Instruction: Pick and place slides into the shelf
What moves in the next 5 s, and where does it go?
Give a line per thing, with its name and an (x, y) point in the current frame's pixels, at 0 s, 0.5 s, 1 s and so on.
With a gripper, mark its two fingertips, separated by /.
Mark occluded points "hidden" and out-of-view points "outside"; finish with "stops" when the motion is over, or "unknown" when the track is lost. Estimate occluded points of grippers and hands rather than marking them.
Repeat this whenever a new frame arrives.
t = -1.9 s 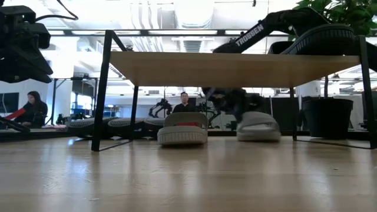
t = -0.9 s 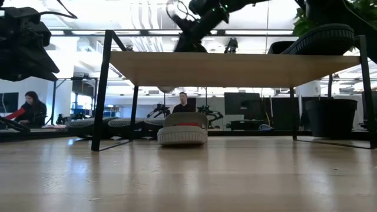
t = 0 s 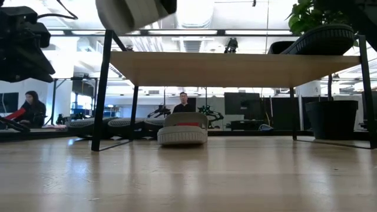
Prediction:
beige slide sandal: (133, 7) hidden hidden (306, 2) (306, 65) (306, 128) (307, 152) (307, 152) (307, 152) (288, 147) (245, 137)
robot's left gripper: (52, 82)/(53, 77) (48, 83)/(49, 78) (48, 83)/(49, 78) (48, 83)/(49, 78) (48, 83)/(49, 78) (48, 85)/(49, 80) (45, 88)/(46, 84) (45, 87)/(44, 82) stops
robot's right gripper: outside outside outside outside outside outside outside outside outside outside (330, 137)/(330, 137)

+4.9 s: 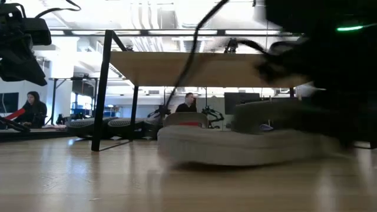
beige slide sandal: (250, 137) (224, 134) (224, 134) (226, 134) (238, 133) (251, 132) (260, 131) stops
black slide sandal: (313, 41) (313, 41) (313, 41) (313, 41) (313, 41) (313, 41) (313, 41) (313, 41) (313, 41) (317, 40) (323, 38)
robot's left gripper: (44, 87)/(42, 82) (44, 87)/(42, 82) (44, 87)/(42, 82) (42, 88)/(41, 83) (42, 88)/(41, 84) (42, 92)/(40, 88) (42, 92)/(41, 88) (52, 79)/(50, 73) (54, 79)/(54, 72) (60, 80)/(60, 73) (61, 89)/(61, 83)
robot's right gripper: (352, 154)/(352, 154) (348, 106)/(348, 106) (222, 118)/(222, 118) (156, 155)/(156, 155) (239, 153)/(239, 153) (249, 145)/(249, 145) (203, 10)/(203, 10) (184, 24)/(184, 24) (188, 92)/(188, 92) (188, 122)/(189, 122) (189, 126)/(189, 126)

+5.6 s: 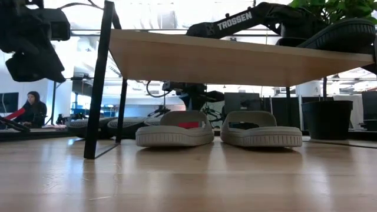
wooden shelf with black frame: (231, 71) (231, 71) (231, 71) (231, 71) (233, 74) (237, 79) stops
black slide sandal: (329, 37) (329, 37) (329, 37) (329, 37) (324, 38) (316, 40) stops
potted plant in black pot: (328, 71) (328, 71) (331, 71) (334, 70) stops
robot's left gripper: (63, 80)/(62, 72) (19, 107)/(11, 99) outside (88, 51)/(88, 50) (103, 95)/(103, 94) (104, 67)/(104, 66) (108, 72)/(108, 72) (148, 38)/(148, 38) outside (162, 22)/(162, 22) (174, 112)/(174, 112)
robot's right gripper: (191, 120)/(191, 120) (188, 95)/(188, 95) (190, 69)/(190, 69) (194, 24)/(194, 24) outside outside outside outside outside outside outside

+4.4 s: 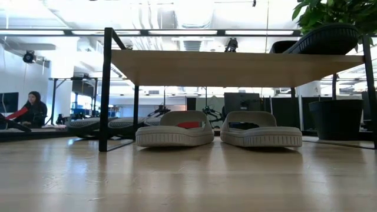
black slide sandal: (316, 40) (316, 40) (313, 41) (311, 42) (310, 43) (310, 43) (314, 44) (313, 44) (313, 44) (311, 44) (307, 45)
robot's left gripper: outside (176, 91)/(176, 91) (178, 115)/(178, 115) (173, 131)/(173, 131) (201, 124)/(201, 124) (177, 112)/(177, 112) (187, 120)/(187, 120) (170, 101)/(170, 101) (161, 119)/(161, 119) (168, 116)/(168, 116) (169, 127)/(169, 127)

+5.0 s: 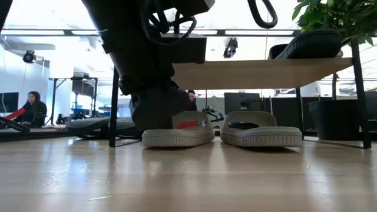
beige slide sandal: (178, 131) (181, 131) (184, 131) (186, 131) (187, 131) stops
robot's left gripper: (169, 127)/(169, 127) (191, 127)/(191, 127) (205, 125)/(205, 125) (178, 134)/(178, 134) (189, 117)/(189, 117) (203, 90)/(203, 90) (189, 126)/(189, 126) (197, 134)/(197, 134) (210, 32)/(210, 32) outside (141, 18)/(147, 17)

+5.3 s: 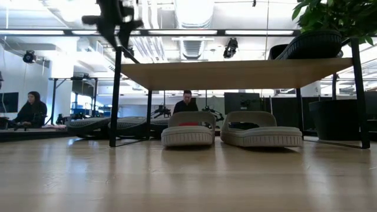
wooden shelf with black frame: (239, 85) (239, 85) (239, 85) (239, 85) (240, 85) (245, 84) (252, 84) stops
black slide sandal: (307, 45) (307, 45) (307, 45) (307, 45) (308, 45) (315, 44) (325, 42) (325, 42) (325, 42) (326, 42) (328, 42)
grey slide sandal: (129, 128) (129, 128) (129, 128) (134, 127) (137, 126) (142, 126) stops
robot's left gripper: (116, 49)/(125, 50) (98, 96)/(106, 95) (97, 116)/(105, 114) (104, 124)/(112, 121) (104, 129)/(112, 125) (113, 125)/(116, 122) (114, 121)/(114, 121) (112, 85)/(112, 85) (91, 74)/(92, 74) (78, 78)/(80, 81) (83, 103)/(83, 110)
robot's right gripper: outside outside/(261, 6) (245, 6)/(255, 14) (243, 7)/(253, 15) (243, 8)/(253, 16) (245, 12)/(254, 19) (245, 14)/(254, 20) (245, 14)/(254, 20) (246, 14)/(254, 21) (250, 17)/(258, 23) (254, 17)/(261, 25)

